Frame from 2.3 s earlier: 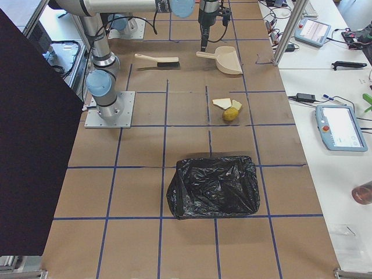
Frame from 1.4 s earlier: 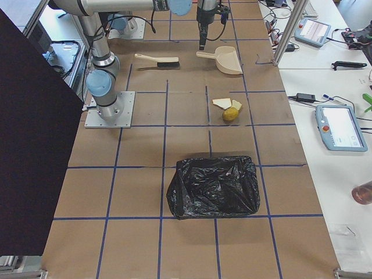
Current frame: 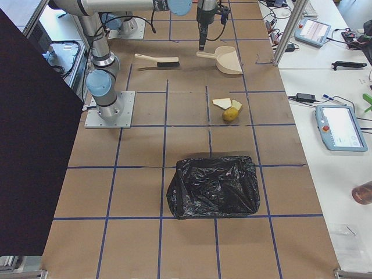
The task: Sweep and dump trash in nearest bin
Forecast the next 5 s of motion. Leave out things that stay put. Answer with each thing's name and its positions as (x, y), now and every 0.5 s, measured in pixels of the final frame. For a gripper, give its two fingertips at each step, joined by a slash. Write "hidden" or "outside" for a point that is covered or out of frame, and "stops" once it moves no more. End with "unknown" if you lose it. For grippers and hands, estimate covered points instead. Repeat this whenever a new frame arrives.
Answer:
robot's left gripper: (181, 5)/(182, 13) (176, 16)/(177, 25) (167, 28)/(166, 37) (161, 36)/(161, 45) (156, 45)/(155, 53) (154, 47)/(154, 56) (150, 50)/(150, 58) (149, 51)/(149, 60) (147, 53)/(147, 62) (145, 57)/(145, 63) (145, 58)/(145, 61)

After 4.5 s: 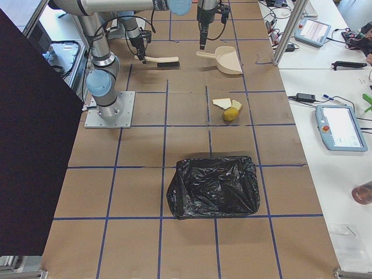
beige hand brush with black bristles: (159, 61) (162, 58) (165, 54) (168, 51) hidden hidden hidden hidden hidden hidden hidden
robot's left gripper: (145, 57)/(145, 63) (145, 58)/(145, 61) (146, 55)/(146, 57) (154, 46)/(153, 49) (168, 33)/(168, 35) (181, 15)/(181, 18) outside/(191, 1) outside stops
robot's right gripper: (203, 38)/(202, 49) (203, 38)/(202, 49) (203, 38)/(202, 49) (203, 38)/(202, 49) (204, 38)/(202, 49) (204, 38)/(202, 49) (206, 36)/(204, 48) (217, 35)/(216, 47) (222, 34)/(222, 45) (218, 38)/(218, 47) (211, 40)/(212, 49)

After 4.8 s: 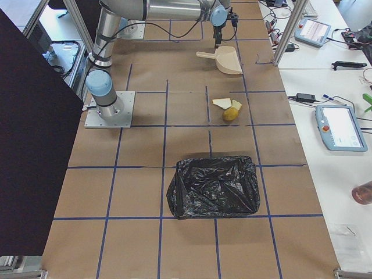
beige dustpan: (224, 60) (224, 60) (224, 60) (224, 60) (224, 60) (225, 60) (226, 59) (227, 58) (229, 55) (234, 55) (236, 67)
robot's right gripper: (214, 39)/(215, 48) (208, 43)/(210, 53) (208, 49)/(209, 58) (207, 51)/(208, 60) (208, 51)/(209, 60) (208, 53)/(210, 60) (209, 54)/(210, 61) (210, 56)/(210, 59) (214, 48)/(214, 51) (217, 47)/(218, 51) (218, 59)/(219, 63)

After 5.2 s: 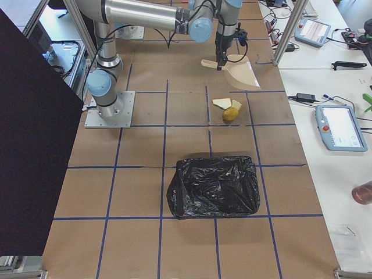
beige hand brush with black bristles: hidden hidden hidden hidden hidden (233, 70) (229, 77) (226, 83) hidden hidden hidden
beige dustpan: (237, 71) (234, 88) (232, 103) (231, 117) (229, 130) (229, 138) (229, 138) (230, 137) (230, 136) stops
robot's left gripper: outside (185, 4)/(184, 6) (191, 20)/(191, 22) (207, 38)/(206, 40) (215, 51)/(215, 54) (216, 63)/(215, 66) (214, 71)/(214, 74) (210, 77)/(209, 81) (205, 81)/(204, 84) (204, 85)/(203, 88) (203, 91)/(202, 95)
robot's right gripper: (218, 65)/(219, 69) (214, 86)/(217, 91) (211, 107)/(216, 111) (220, 127)/(227, 128) (226, 143)/(233, 143) (227, 149)/(234, 149) (227, 150)/(234, 150) (230, 148)/(237, 148) stops

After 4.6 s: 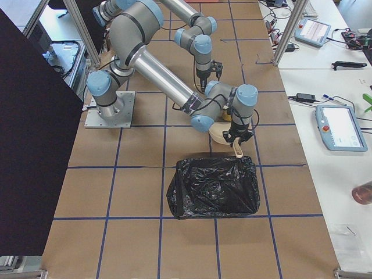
robot's left gripper: (204, 87)/(204, 90) (202, 93)/(202, 97) (201, 101)/(201, 105) (195, 110)/(196, 113) (189, 116)/(190, 118) (191, 111)/(192, 114) (193, 103)/(194, 106) (198, 96)/(199, 100) (201, 98)/(202, 101) (198, 100)/(199, 104) (196, 107)/(197, 110)

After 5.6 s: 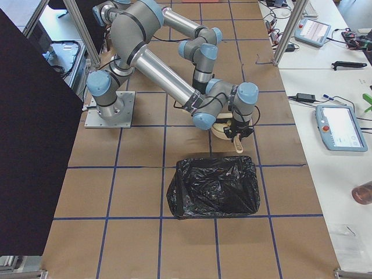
beige hand brush with black bristles: (219, 117) hidden hidden hidden (209, 42) hidden hidden hidden (160, 58) stops
beige dustpan: (230, 128) (230, 128) (231, 125) (233, 120) (235, 115) (235, 108) (233, 99) (230, 100) (224, 110) (217, 128) (213, 141)
white bread slice: (221, 127) (221, 125) (223, 121) (224, 116) (226, 110) (225, 103) (222, 94) (217, 94) (211, 104) (204, 121) (201, 134)
robot's left gripper: (192, 113)/(193, 115) (198, 104)/(199, 107) (202, 82)/(203, 85) (208, 52)/(209, 55) (191, 37)/(191, 40) (171, 40)/(171, 43) (158, 49)/(158, 52) (148, 53)/(147, 56) (145, 53)/(144, 56) stops
robot's right gripper: (232, 141)/(238, 141) (232, 141)/(238, 140) (233, 139)/(239, 139) (232, 134)/(238, 134) (233, 126)/(239, 126) (233, 117)/(240, 117) (231, 111)/(238, 111) (226, 107)/(233, 107) (220, 120)/(228, 121) (211, 145)/(219, 146) (207, 170)/(215, 171)

